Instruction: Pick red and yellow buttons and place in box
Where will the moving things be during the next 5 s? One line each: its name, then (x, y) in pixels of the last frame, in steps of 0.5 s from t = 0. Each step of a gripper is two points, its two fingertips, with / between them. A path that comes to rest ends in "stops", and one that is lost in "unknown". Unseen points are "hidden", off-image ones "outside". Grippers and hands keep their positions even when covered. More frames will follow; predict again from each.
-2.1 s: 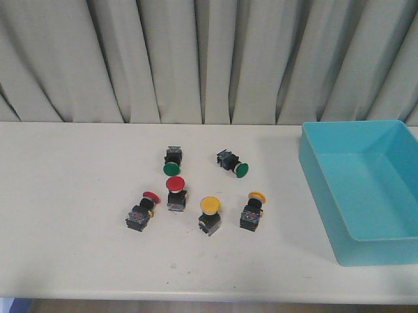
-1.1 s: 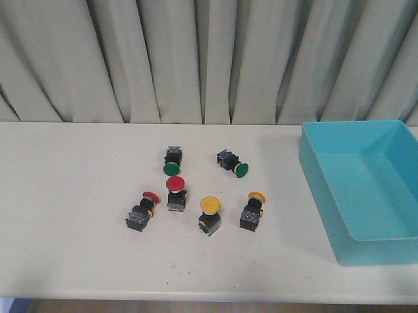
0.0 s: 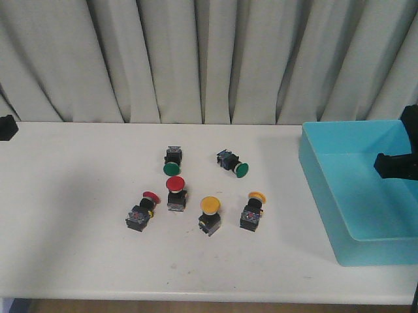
red mushroom push button: (176, 194) (176, 194) (176, 194) (176, 194) (176, 194) (176, 194) (177, 186) (195, 158) (257, 148) (289, 144) (296, 144)
robot's left gripper: outside (13, 79)/(15, 79) (84, 64)/(106, 70) (127, 107)/(153, 111) (171, 166)/(196, 174) (172, 185)/(196, 193) (172, 187)/(186, 191) (190, 143)/(204, 146) (256, 127)/(270, 127) (282, 139)/(296, 140) (287, 135)/(302, 136)
robot's right gripper: (410, 116)/(410, 116) outside (409, 111)/outside (401, 128)/outside (396, 128)/outside (395, 131)/outside (379, 144)/outside (293, 171)/(325, 153) (280, 173)/(310, 153) (278, 171)/(308, 154) (283, 166)/(299, 156)

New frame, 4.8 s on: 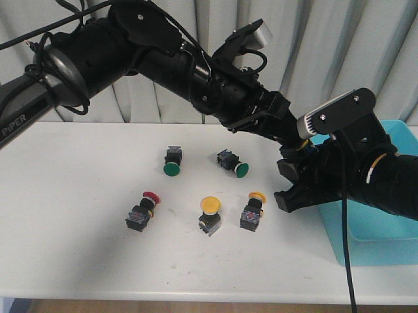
red mushroom push button: (296, 144) (296, 144) (306, 143) (349, 134) (360, 142) (347, 161) (334, 180) stops
robot's left gripper: (286, 136)/(301, 138) (284, 138)/(300, 140) (266, 135)/(291, 147) (160, 44)/(163, 45) (145, 29)/(145, 29) (144, 30)/(144, 30) (148, 29)/(153, 31) (171, 76)/(201, 84) (186, 143)/(212, 153) (209, 181)/(232, 195) (204, 194)/(227, 208)
robot's right gripper: (284, 166)/(301, 156) (283, 167)/(300, 158) (286, 166)/(302, 157) (372, 129)/(391, 129) (339, 176)/(354, 177) (331, 186)/(347, 187) (343, 141)/(369, 141) outside outside (389, 159)/outside (386, 159)/outside

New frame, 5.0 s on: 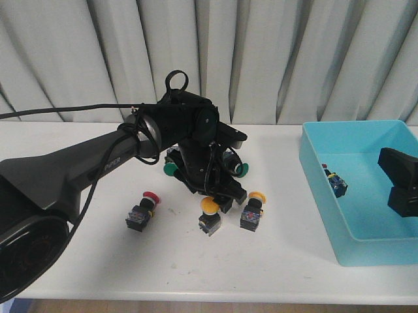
yellow mushroom push button: (210, 216) (210, 216) (208, 217) (240, 182) (271, 175) (288, 180) (291, 183) (321, 163) (385, 112) (372, 158) (368, 171)
robot's left gripper: (204, 194)/(227, 208) (203, 203)/(223, 215) (208, 208)/(221, 216) (229, 178)/(244, 186) (265, 156)/(281, 160) (280, 165)/(298, 167) (290, 170)/(308, 176) (274, 162)/(300, 178) (173, 79)/(182, 87) (156, 72)/(156, 72) (155, 74)/(155, 74)
robot's right gripper: (386, 159)/outside (386, 159)/outside (385, 160)/outside (342, 177)/(374, 171) (279, 201)/(304, 179) (280, 199)/(303, 178) (284, 200)/(300, 185) (299, 188)/(316, 176) (369, 129)/(390, 126) (363, 169)/(379, 170) (357, 190)/(373, 190)

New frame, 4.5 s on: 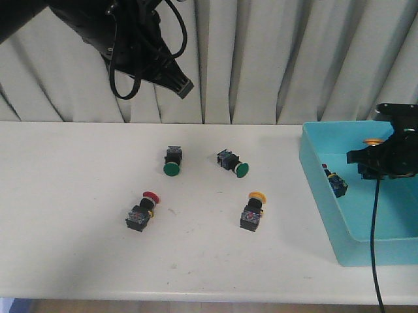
yellow mushroom push button: (372, 158) (368, 171) (364, 183) stops
robot's left gripper: (156, 72)/(156, 72) (155, 74)/(155, 74) (155, 74)/(155, 74) (155, 74)/(155, 74) (155, 74)/(155, 74) (154, 76)/(154, 76) (154, 76)/(154, 76) (98, 63)/(98, 63) outside outside outside
robot's right gripper: (362, 169)/(379, 170) (357, 191)/(373, 191) (358, 170)/(382, 170) (397, 64)/outside outside outside stops

